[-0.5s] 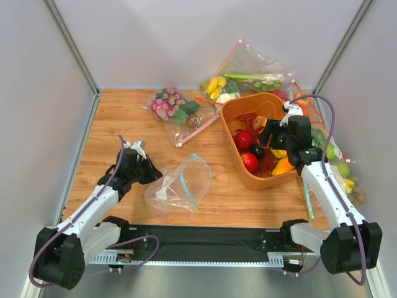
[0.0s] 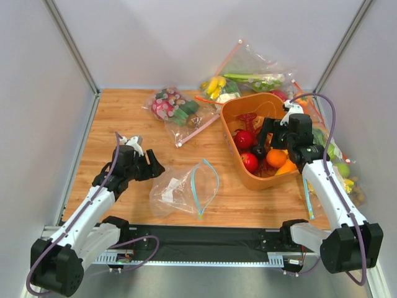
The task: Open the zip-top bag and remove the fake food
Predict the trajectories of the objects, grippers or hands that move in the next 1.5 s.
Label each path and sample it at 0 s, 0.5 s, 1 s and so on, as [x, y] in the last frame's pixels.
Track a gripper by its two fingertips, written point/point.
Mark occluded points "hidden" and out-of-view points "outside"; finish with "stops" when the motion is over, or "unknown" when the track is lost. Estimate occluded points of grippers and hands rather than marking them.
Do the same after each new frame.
robot's left gripper: [152, 171]/[164, 169] [132, 153]/[152, 151] [112, 146]/[136, 144] [111, 147]/[135, 146]
robot's right gripper: [258, 136]/[279, 138] [262, 131]/[285, 133] stops

